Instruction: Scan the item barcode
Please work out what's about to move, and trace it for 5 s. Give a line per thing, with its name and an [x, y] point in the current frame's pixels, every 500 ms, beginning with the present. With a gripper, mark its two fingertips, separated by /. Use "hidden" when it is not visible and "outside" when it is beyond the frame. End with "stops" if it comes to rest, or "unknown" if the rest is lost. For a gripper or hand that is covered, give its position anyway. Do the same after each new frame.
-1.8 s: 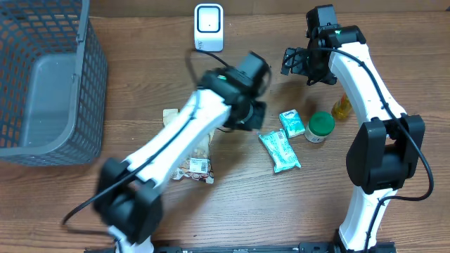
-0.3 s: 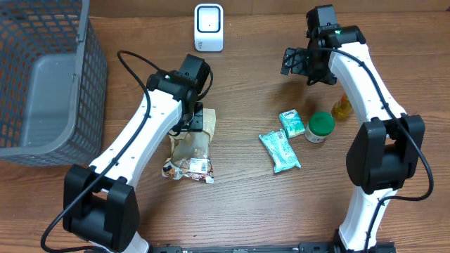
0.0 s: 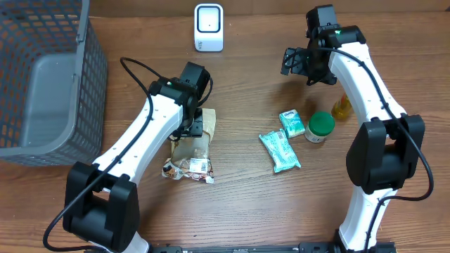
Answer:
beige and brown snack pouch: [189, 145] [189, 145] [189, 145] [196, 150] [203, 153] [205, 154] [205, 154] [207, 153] stops
robot's left gripper: [172, 132]/[191, 131] [170, 141]/[190, 141] [170, 154]/[180, 154] [179, 165]/[189, 165] [196, 172]/[206, 171] [214, 178]/[221, 177] [210, 174]/[210, 174] [211, 166]/[211, 166] [213, 164]/[213, 164] [212, 151]/[220, 152] [216, 156]/[229, 161]

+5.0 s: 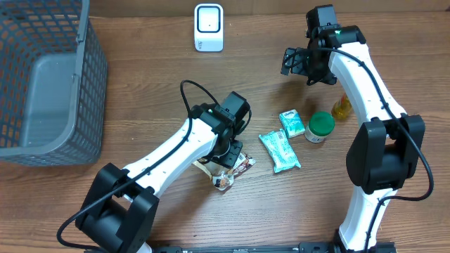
beige and brown snack pouch: [209, 152] [209, 152] [209, 153] [209, 153] [207, 153] [205, 154] [205, 154] [204, 155] [201, 146] [198, 142] [197, 144]
robot's left gripper: [216, 156]/[229, 161] [216, 156]/[225, 160] [218, 148]/[228, 152] [215, 155]/[230, 163] [216, 155]/[230, 163] [213, 156]/[229, 165] [212, 155]/[231, 166] [210, 160]/[228, 168] [211, 147]/[226, 154] [215, 128]/[227, 134] [186, 109]/[215, 115]

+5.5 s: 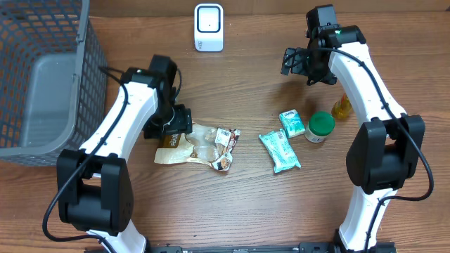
beige and brown snack pouch: [196, 145] [196, 145] [197, 144] [199, 140] [199, 138] [201, 137] [202, 136] [203, 136] [209, 135] [214, 134] [216, 134]
robot's left gripper: [163, 137]/[189, 133] [168, 154]/[193, 145] [169, 161]/[197, 146] [176, 159]/[198, 142] [176, 158]/[201, 139] [175, 155]/[201, 137] [174, 141]/[202, 125] [171, 139]/[200, 125] [176, 141]/[204, 130] [186, 134]/[210, 127] [193, 124]/[222, 117]

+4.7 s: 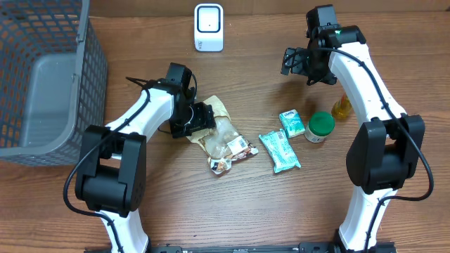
beige and brown snack pouch: [217, 134] [216, 134] [215, 134] [214, 133] [211, 123] [205, 105] [182, 93] [182, 93] [182, 95] [184, 104] [186, 113]
robot's left gripper: [192, 134]/[216, 126] [196, 123]/[225, 119] [197, 126]/[227, 126] [209, 127]/[216, 127] [216, 122]/[216, 122] [205, 99]/[205, 99] [178, 82]/[179, 82] [170, 68]/[171, 68] [185, 89]/[185, 89] [202, 113]/[202, 113] [169, 98]/[198, 93]

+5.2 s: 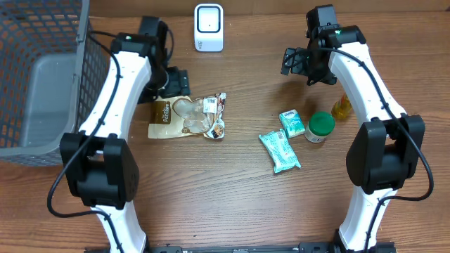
beige and brown snack pouch: [187, 117] [187, 117] [186, 117] [191, 115] [185, 98] [186, 79] [195, 70] hidden [171, 10] [179, 12] [189, 16]
robot's left gripper: [154, 100]/[184, 94] [148, 107]/[179, 100] [157, 118]/[180, 113] [172, 115]/[174, 115] [171, 98]/[171, 98] [171, 76]/[171, 76] [167, 44]/[167, 44] outside [169, 1]/[169, 1] [182, 3]/[183, 3] [190, 16]/[190, 16]

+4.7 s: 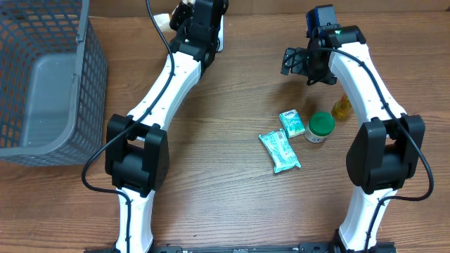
beige and brown snack pouch: [183, 13] [193, 19] [203, 25] [204, 30] [210, 60] [216, 90] [222, 121] stops
robot's left gripper: [185, 10]/[185, 10] [196, 25]/[196, 25] [210, 34]/[210, 34] [210, 41]/[210, 41] [218, 87]/[218, 87] [221, 109]/[246, 119] [217, 105]/[246, 116] stops

